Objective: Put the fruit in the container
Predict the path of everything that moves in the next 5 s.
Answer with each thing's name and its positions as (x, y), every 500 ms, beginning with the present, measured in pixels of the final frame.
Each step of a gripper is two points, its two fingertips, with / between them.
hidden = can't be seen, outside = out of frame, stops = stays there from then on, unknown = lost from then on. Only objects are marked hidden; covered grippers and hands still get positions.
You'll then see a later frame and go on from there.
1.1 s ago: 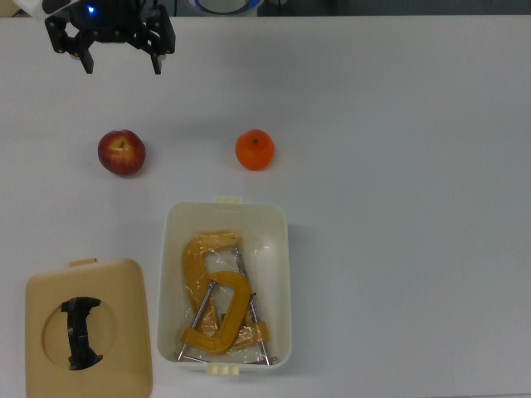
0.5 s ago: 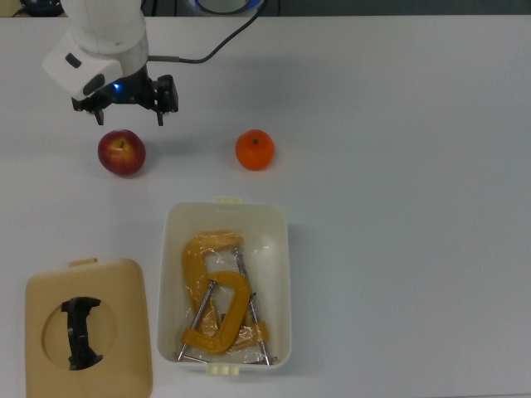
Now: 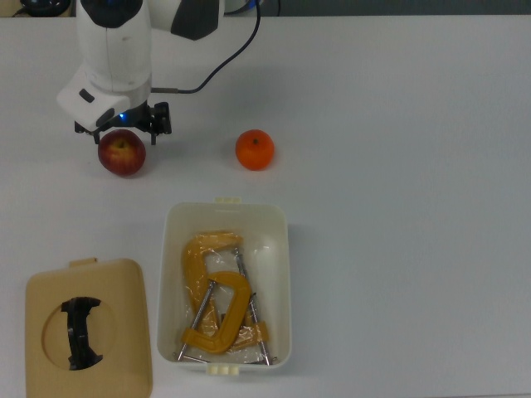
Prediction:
red apple: (122, 153) (120, 153) (111, 153) (123, 164) (188, 211) (202, 247) (202, 253) stops
orange: (255, 150) (255, 150) (255, 150) (255, 150) (255, 150) (255, 150) (255, 150) (255, 150) (255, 152) (246, 158) (225, 183)
gripper: (102, 141)/(153, 142) (99, 159)/(147, 161) (85, 156)/(135, 163) (101, 159)/(154, 174) (178, 211)/(226, 230) (181, 213)/(235, 234) (201, 152)/(255, 162) (232, 131)/(279, 133) (235, 152)/(274, 154) (236, 160)/(275, 165) (202, 178)/(246, 188)

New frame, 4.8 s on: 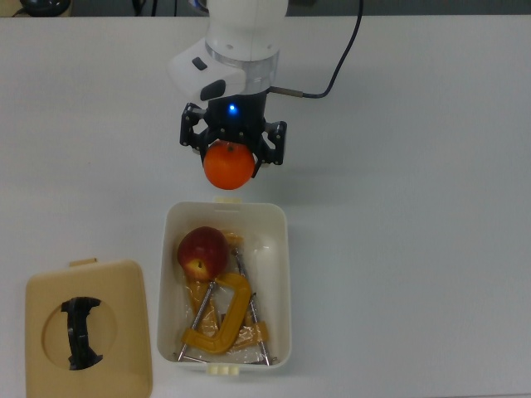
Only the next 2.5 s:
orange: (229, 164) (217, 217) (252, 247) (262, 253) stops
gripper: (210, 167)/(255, 176) (199, 217)/(242, 230) (187, 212)/(241, 231) (162, 159)/(218, 173) (112, 96)/(171, 106) (104, 92)/(164, 102)

